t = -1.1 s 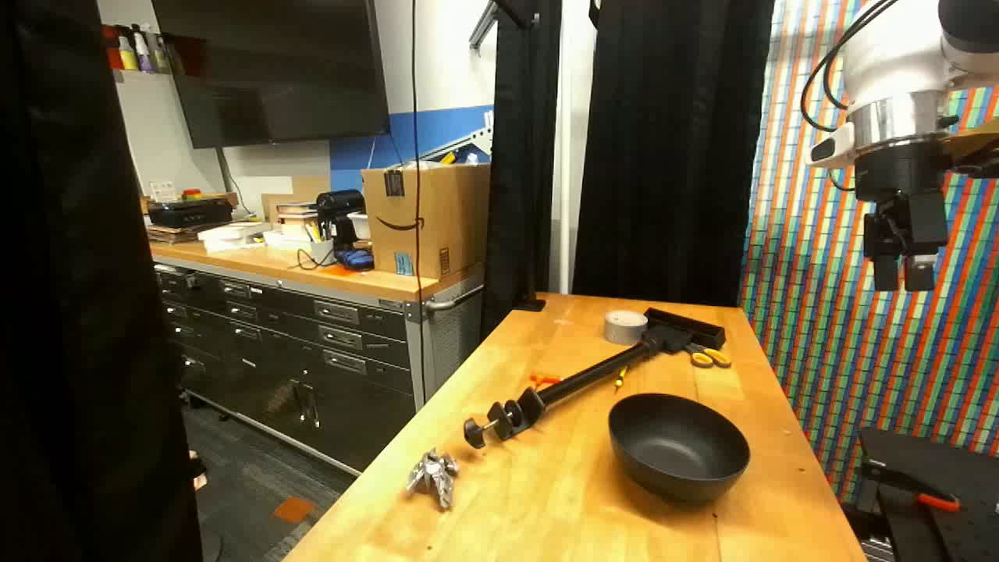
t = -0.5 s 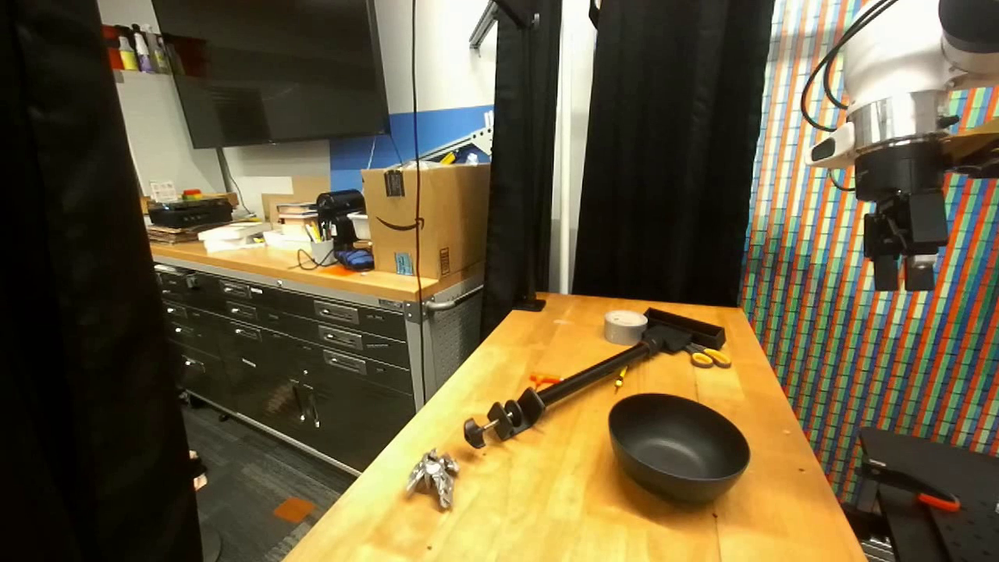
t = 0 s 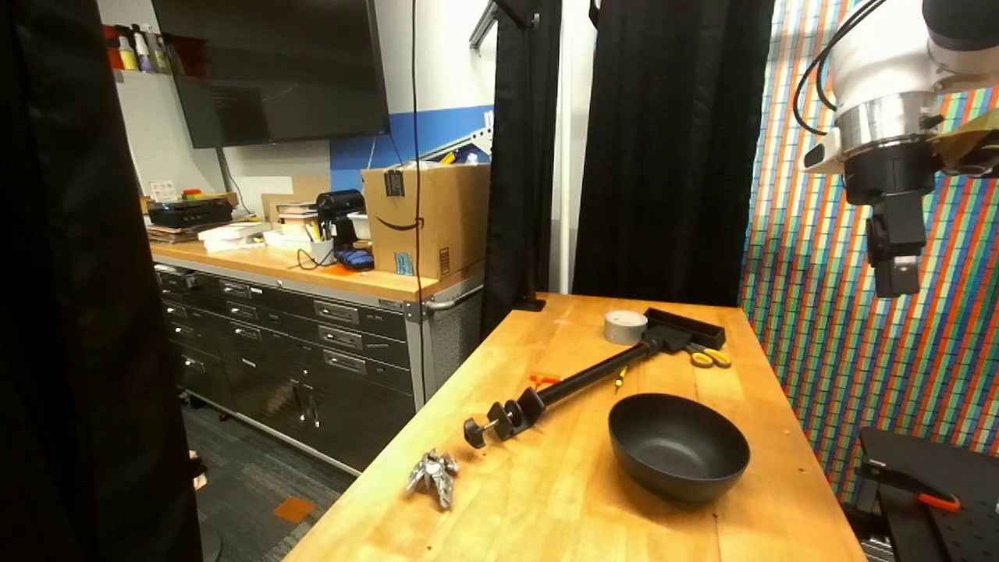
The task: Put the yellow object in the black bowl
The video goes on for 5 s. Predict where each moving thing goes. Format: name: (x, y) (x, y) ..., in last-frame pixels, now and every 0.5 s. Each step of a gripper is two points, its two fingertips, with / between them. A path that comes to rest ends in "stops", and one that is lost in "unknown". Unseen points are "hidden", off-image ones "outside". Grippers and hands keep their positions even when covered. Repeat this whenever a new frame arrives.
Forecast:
gripper: (889, 296)/(904, 295) (825, 289)/(805, 282) (745, 275)/(700, 264) (708, 305)/(660, 303) (691, 315)/(647, 321) (676, 330)/(632, 338) (674, 351)/(630, 359) (668, 372)/(627, 383) (666, 375)/(634, 388) (664, 383)/(629, 396) (654, 375)/(615, 383)

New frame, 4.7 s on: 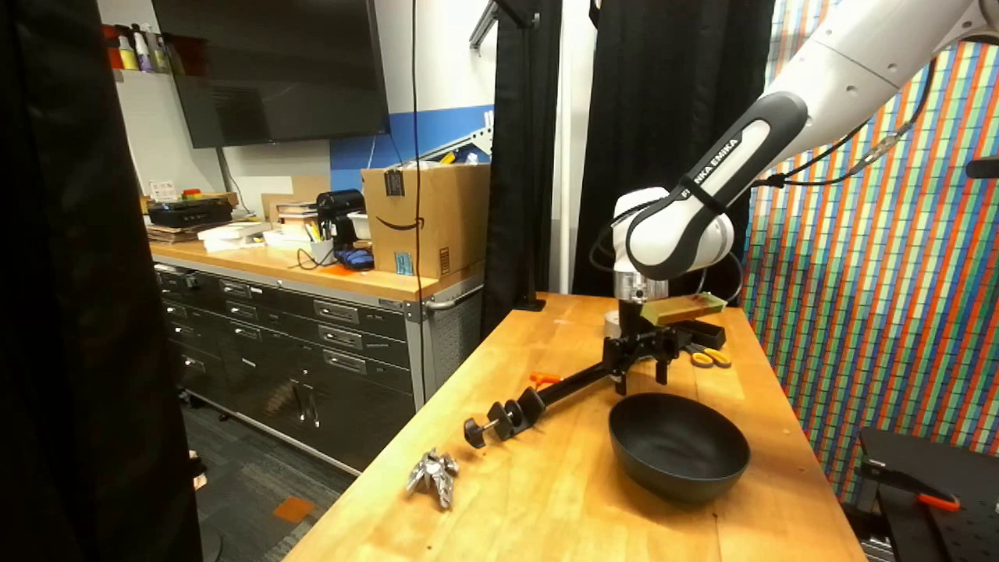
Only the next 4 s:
yellow marker: (623, 373) (628, 374) (633, 376) (637, 374) (646, 370) (681, 372) (725, 375) stops
black pole mount with clamp: (598, 372) (598, 370) (598, 369) (598, 368) (603, 370) (624, 380) stops
gripper: (661, 383)/(625, 395) (653, 372)/(615, 379) (644, 379)/(625, 382) (638, 379)/(634, 380) (646, 372)/(642, 373) (689, 369)/(685, 369) (735, 364)/(731, 365) (729, 340)/(725, 341) (729, 367)/(724, 370)

